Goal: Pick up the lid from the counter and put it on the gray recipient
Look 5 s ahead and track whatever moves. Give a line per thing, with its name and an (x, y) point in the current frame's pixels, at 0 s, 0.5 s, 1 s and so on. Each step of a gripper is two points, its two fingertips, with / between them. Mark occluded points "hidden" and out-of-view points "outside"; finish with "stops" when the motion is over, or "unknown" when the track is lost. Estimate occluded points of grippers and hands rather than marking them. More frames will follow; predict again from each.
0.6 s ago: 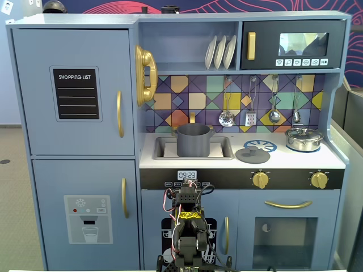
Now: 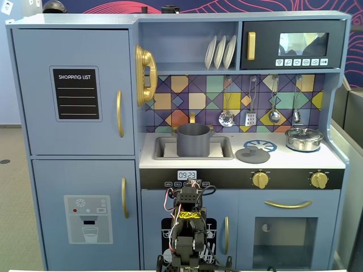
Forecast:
gray pot lid: (253, 155) (253, 155) (253, 155) (253, 155) (253, 155) (253, 155) (253, 154) (254, 154) (245, 146) (224, 126) (200, 120)
black robot gripper: (189, 198)/(193, 198) (198, 178)/(206, 178) (206, 157)/(218, 158) (229, 153)/(245, 152) (243, 152)/(258, 152) (248, 152)/(262, 152) (250, 150)/(261, 151) (251, 149)/(259, 150) (242, 141)/(249, 142) (221, 121)/(228, 121) (196, 115)/(203, 115)

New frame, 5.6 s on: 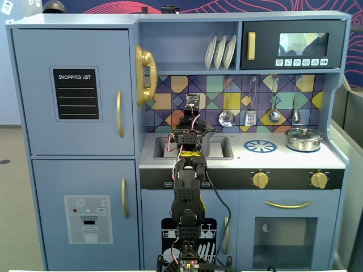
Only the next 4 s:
black robot gripper: (190, 120)/(197, 120) (190, 121)/(197, 121) (190, 122)/(197, 122) (188, 122)/(200, 121) (190, 122)/(204, 123) (189, 117)/(202, 118) (183, 137)/(194, 136) (188, 188)/(193, 188) (186, 198)/(190, 198)

